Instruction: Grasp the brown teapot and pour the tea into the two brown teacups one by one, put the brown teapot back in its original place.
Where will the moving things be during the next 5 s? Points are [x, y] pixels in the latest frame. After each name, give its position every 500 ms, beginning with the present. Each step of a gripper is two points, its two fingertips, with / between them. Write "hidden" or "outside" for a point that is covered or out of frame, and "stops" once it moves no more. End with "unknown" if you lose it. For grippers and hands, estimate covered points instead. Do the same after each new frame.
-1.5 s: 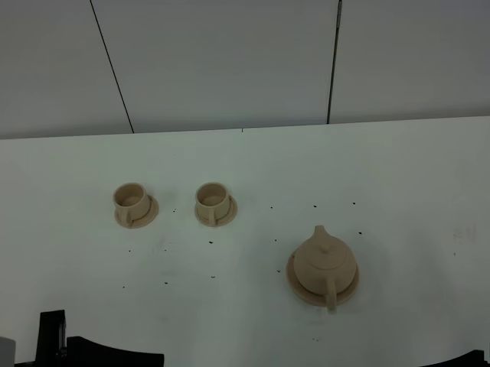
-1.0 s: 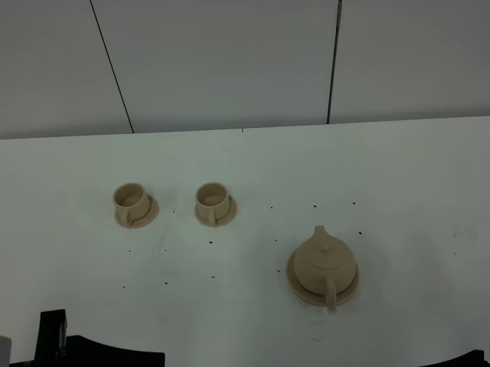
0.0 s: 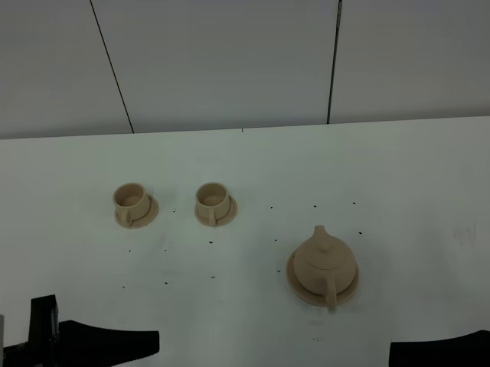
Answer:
right gripper: [390, 355]/[388, 365] [403, 322]/[393, 344] [415, 290]/[398, 321] [425, 264]/[402, 303] [425, 264]/[402, 303] [425, 265]/[402, 304] [429, 259]/[405, 296] [431, 258]/[407, 293] [439, 251]/[418, 271] [414, 228]/[401, 245] [378, 227]/[383, 246]

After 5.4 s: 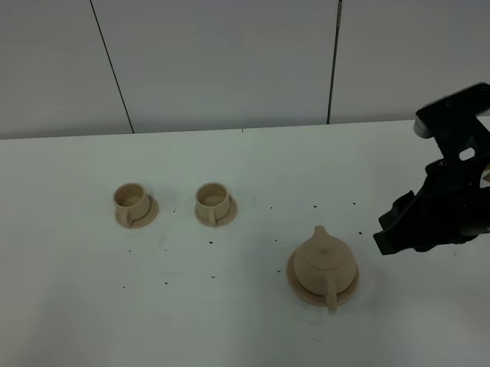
right gripper: [384, 222]/[379, 243] [424, 261]/[389, 259] [367, 250]/[335, 252] [360, 259]/[328, 261] [353, 269]/[322, 270] [350, 275]/[321, 277] [355, 277]/[327, 280] [355, 283]/[324, 285] [353, 291]/[319, 290] [349, 288]/[314, 286] [351, 288]/[316, 287]

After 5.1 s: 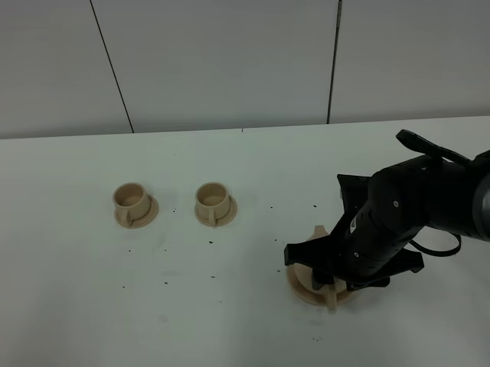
brown teapot: [325, 265] [325, 265] [325, 265] [325, 265] [325, 264] [325, 263] [325, 261] [325, 260] [324, 259] [321, 260] [313, 263]
right gripper: [351, 288]/[316, 287] [350, 289]/[318, 289] [349, 291]/[320, 290] [348, 292]/[321, 291] [348, 294]/[321, 293] [345, 295]/[323, 294] [339, 293]/[326, 293] [340, 293]/[330, 293] [345, 290]/[335, 290] stops

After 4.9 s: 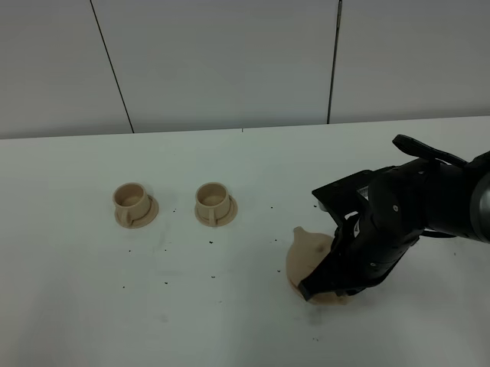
brown teapot: [316, 263] [298, 264] [294, 275] [286, 281] [289, 288] [279, 268] [255, 248] [214, 193] [202, 188] [191, 182] [178, 178]
right gripper: [348, 291]/[339, 294] [331, 279]/[326, 283] [334, 282]/[329, 287] [325, 279]/[322, 285] [326, 279]/[323, 285] [316, 259]/[314, 265] [290, 236]/[288, 242] [249, 184]/[247, 190] [237, 179]/[235, 185] [225, 174]/[223, 180] [213, 172]/[211, 178]

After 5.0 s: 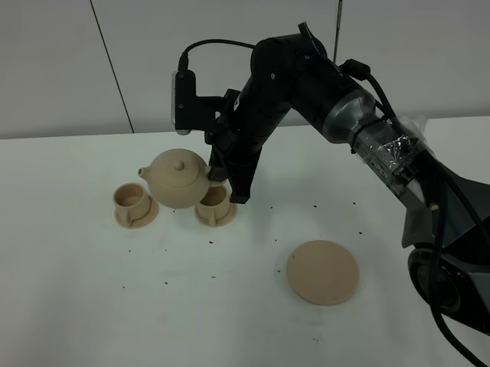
brown teapot: [178, 178] [168, 164] [165, 157] [156, 155] [148, 158] [149, 160] [151, 162] [155, 162] [159, 160] [162, 159] [164, 158]
right gripper: [213, 172]/[211, 178] [202, 160]/[200, 167] [198, 157]/[195, 163] [189, 158]/[186, 164] [180, 161]/[177, 167] [181, 162]/[178, 168] [182, 162]/[180, 168] [187, 160]/[185, 167] [191, 158]/[189, 164] [193, 155]/[192, 161] [194, 154]/[193, 160]

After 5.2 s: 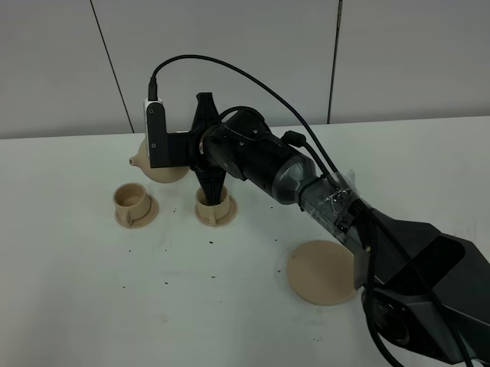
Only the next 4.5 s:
brown teapot: [164, 157] [162, 157] [159, 157] [161, 158] [165, 161] [167, 162] [167, 163] [164, 162] [155, 158] [152, 156]
right gripper: [194, 153]/[193, 159] [191, 151]/[191, 157] [187, 150]/[187, 156] [188, 151]/[188, 157] [191, 151]/[191, 158] [191, 151]/[192, 158] [190, 150]/[191, 156] [186, 148]/[188, 154] [177, 143]/[179, 149] [174, 140]/[176, 146]

